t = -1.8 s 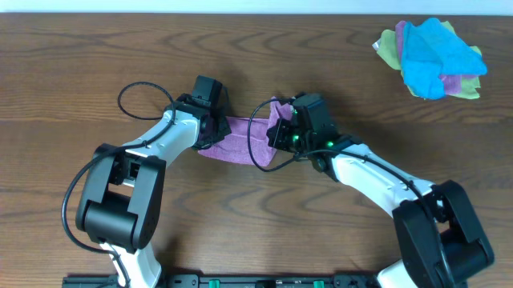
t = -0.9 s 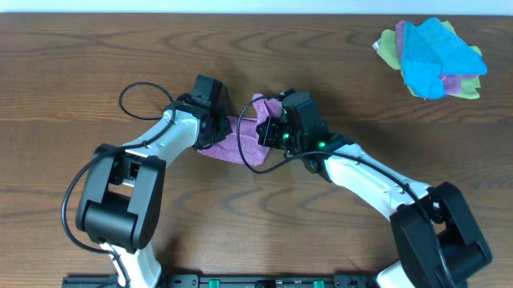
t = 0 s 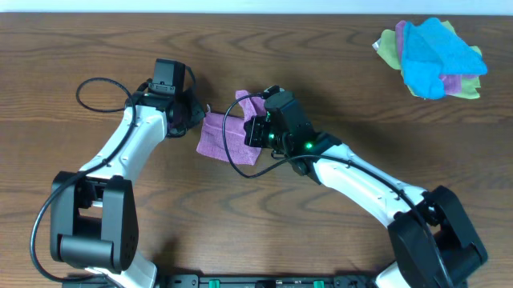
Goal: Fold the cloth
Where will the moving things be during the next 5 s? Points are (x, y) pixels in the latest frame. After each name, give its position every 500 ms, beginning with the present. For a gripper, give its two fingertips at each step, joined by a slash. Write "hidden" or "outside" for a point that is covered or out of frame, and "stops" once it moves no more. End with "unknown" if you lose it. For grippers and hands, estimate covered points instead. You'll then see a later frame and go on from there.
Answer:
robot's left gripper: (193, 118)/(193, 117) (179, 117)/(180, 117) (156, 117)/(156, 116) (155, 118)/(155, 117) (155, 119)/(155, 118) (155, 119)/(155, 118) (136, 125)/(166, 104) (133, 135)/(165, 112) (131, 143)/(165, 119) (136, 179)/(166, 150) (170, 196)/(184, 165)
robot's right gripper: (245, 126)/(245, 126) (232, 125)/(232, 125) (221, 131)/(221, 131) (212, 128)/(212, 128) (196, 135)/(213, 134) (185, 137)/(209, 135) (235, 121)/(271, 117) (294, 155)/(335, 145) (348, 197)/(389, 200) (358, 192)/(399, 200) (358, 192)/(399, 201)

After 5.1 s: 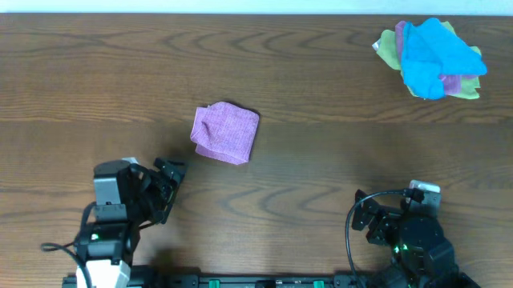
purple cloth: (225, 132) (225, 132) (225, 132) (225, 132) (226, 132) (226, 131) (225, 132) (224, 132) (195, 109) (155, 78) (129, 90)
robot's left gripper: (175, 193)/(186, 162) (186, 178)/(194, 148) (197, 173)/(206, 145) (198, 165)/(206, 138) (207, 153)/(216, 126) (206, 150)/(211, 135) (206, 146)/(208, 141) (206, 142)/(206, 141) (177, 104)/(177, 104) (142, 75)/(142, 74) (117, 87)/(117, 86)

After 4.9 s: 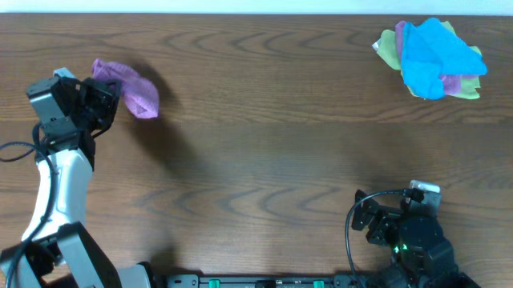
purple cloth: (129, 88) (129, 98) (132, 112) (129, 123) (123, 132) (122, 136) stops
robot's left gripper: (117, 84)/(117, 83) (117, 92)/(117, 92) (119, 112)/(119, 111) (109, 131)/(109, 131) (102, 143)/(102, 143) (95, 162)/(103, 140) (90, 162)/(103, 135) (74, 143)/(97, 114) (79, 140)/(112, 123) (119, 150)/(160, 151) (131, 187)/(171, 187)

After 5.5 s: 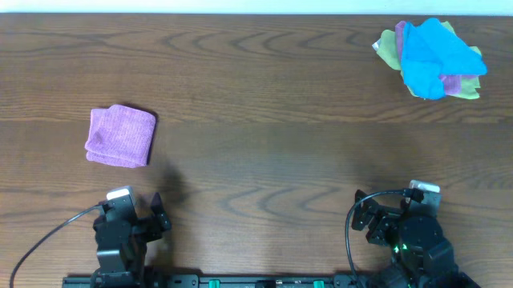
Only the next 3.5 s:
robot's right gripper: (358, 193)/(399, 201) (358, 193)/(399, 201) (358, 193)/(399, 201) (378, 187)/(420, 202) (361, 197)/(403, 199) (357, 200)/(398, 198) stops

